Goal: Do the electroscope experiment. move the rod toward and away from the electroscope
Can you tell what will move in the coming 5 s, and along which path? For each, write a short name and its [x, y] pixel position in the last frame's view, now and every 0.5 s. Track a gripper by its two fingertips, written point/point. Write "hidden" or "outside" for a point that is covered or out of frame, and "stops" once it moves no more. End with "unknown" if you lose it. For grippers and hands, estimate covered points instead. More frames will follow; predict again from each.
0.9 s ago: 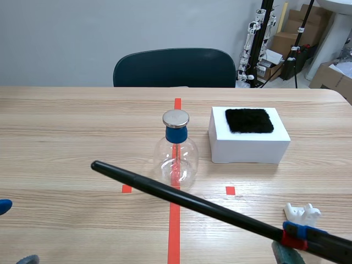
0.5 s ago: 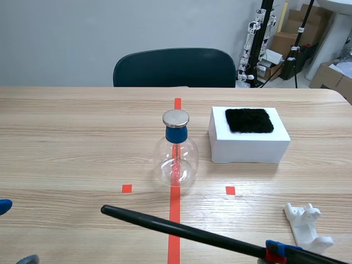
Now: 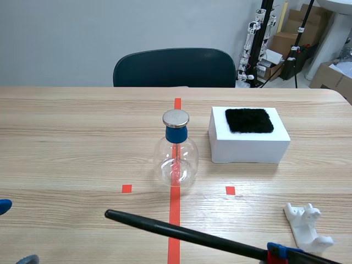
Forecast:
black rod: [225, 245] [283, 151] [332, 55] [332, 32] [301, 58] [271, 85] [283, 72] [317, 66] [328, 88] [327, 99] [326, 98]
right gripper: [271, 246]/[263, 263] [329, 161]/[321, 176] outside outside outside [291, 83]/[291, 97] [327, 63]/[324, 77] outside outside outside outside

